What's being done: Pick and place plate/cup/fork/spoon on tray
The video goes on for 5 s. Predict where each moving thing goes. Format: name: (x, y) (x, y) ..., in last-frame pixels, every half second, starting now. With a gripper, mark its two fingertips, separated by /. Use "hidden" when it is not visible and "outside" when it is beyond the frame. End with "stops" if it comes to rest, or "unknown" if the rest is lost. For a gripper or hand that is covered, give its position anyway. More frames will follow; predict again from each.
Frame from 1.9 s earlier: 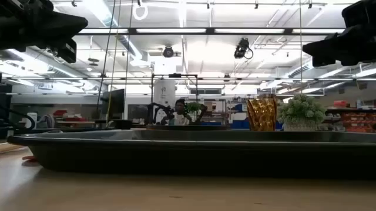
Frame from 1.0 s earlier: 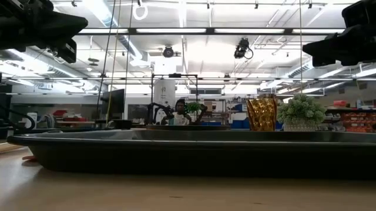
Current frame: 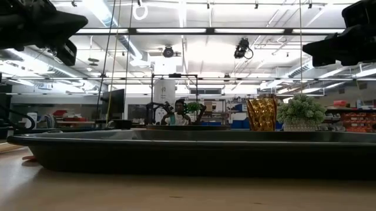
left gripper: (88, 21)/(74, 64) (109, 34)/(80, 67) (132, 49)/(97, 69) (170, 60)/(133, 69) (208, 78)/(172, 78) (235, 86)/(198, 82) (258, 86)/(220, 77) (267, 81)/(229, 71) (269, 87)/(238, 76) (264, 100)/(251, 93) (263, 107)/(255, 102)
right gripper: (303, 48)/(313, 65) (303, 47)/(313, 65) (303, 47)/(313, 65) (303, 47)/(313, 65) (303, 47)/(313, 65) (303, 47)/(313, 65) (302, 46)/(313, 64) (302, 44)/(313, 63) (301, 40)/(313, 61) stops

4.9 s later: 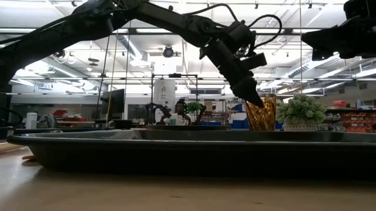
amber textured cup: (261, 116) (256, 115) (256, 92) (282, 76) (294, 93) (296, 103) (296, 108) (296, 110) (295, 110) (300, 110) (309, 110)
left gripper: (263, 107)/(255, 102) (263, 106)/(257, 103) (262, 75)/(257, 73) (286, 52)/(280, 51) (301, 69)/(294, 68) (305, 81)/(298, 79) (307, 89)/(300, 88) (283, 93)/(277, 93) (252, 97)/(248, 96) (275, 100)/(271, 100) (278, 97)/(274, 96)

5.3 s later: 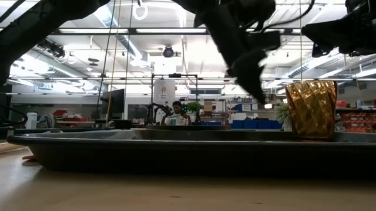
dark round plate: (188, 130) (188, 130) (188, 130) (188, 130) (187, 130) (185, 130) (182, 130) (185, 123) (191, 113) (206, 93) (238, 107)
dark metal tray: (203, 153) (203, 153) (203, 153) (203, 153) (202, 154) (198, 157) (193, 160) (190, 163) (188, 166) stops
left gripper: (265, 105)/(262, 104) (227, 111)/(225, 110) (202, 114)/(200, 113) (175, 101)/(172, 99) (154, 116)/(149, 113) (151, 120)/(147, 119) (148, 125)/(145, 125) (153, 119)/(150, 120) (163, 107)/(159, 108) (168, 83)/(163, 85) (174, 94)/(167, 95)

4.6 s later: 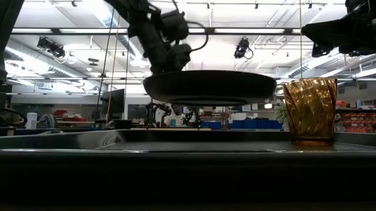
dark round plate: (210, 88) (245, 111) (275, 119) (295, 124) (303, 131) (304, 133) (313, 133) (325, 134) (321, 133) (304, 131) (304, 131)
dark metal tray: (188, 166) (188, 166) (188, 166) (188, 166) (188, 166) (188, 166) (188, 166) (188, 166) (189, 164) (194, 156) (194, 156)
left gripper: (169, 78)/(163, 80) (175, 98)/(168, 99) (192, 111)/(184, 111) (214, 118)/(204, 118) (227, 121)/(214, 119) (211, 121)/(202, 119) (199, 126)/(194, 125) (194, 134)/(190, 133) (172, 139)/(169, 137) (169, 132)/(166, 131) (145, 109)/(142, 108)
right gripper: (301, 31)/(313, 57) (301, 30)/(313, 56) (301, 28)/(313, 55) (301, 26)/(313, 54) stops

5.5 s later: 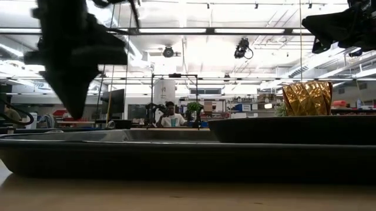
fork with reddish handle: hidden hidden hidden hidden hidden hidden hidden hidden (48, 134) (69, 108) (132, 90)
left gripper: (79, 120)/(75, 119) (68, 131)/(61, 130) (57, 142)/(46, 141) (51, 149)/(40, 148) (55, 150)/(47, 149) (61, 140)/(55, 139) (63, 144)/(47, 144) (57, 152)/(45, 152) (52, 140)/(46, 140) (82, 109)/(76, 109) (149, 94)/(141, 93)

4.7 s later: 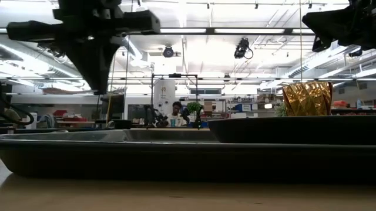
fork with reddish handle: (83, 91) (164, 89) (164, 134) (164, 140) (169, 141) stops
left gripper: (103, 94)/(97, 94) (179, 95)/(171, 93) (179, 130)/(171, 129) (167, 136)/(159, 136) (133, 124)/(123, 125) (50, 96)/(40, 96) (15, 124)/(0, 123) (14, 140)/(0, 139) (31, 144)/(19, 144) (78, 131)/(66, 131) (124, 118)/(113, 118)

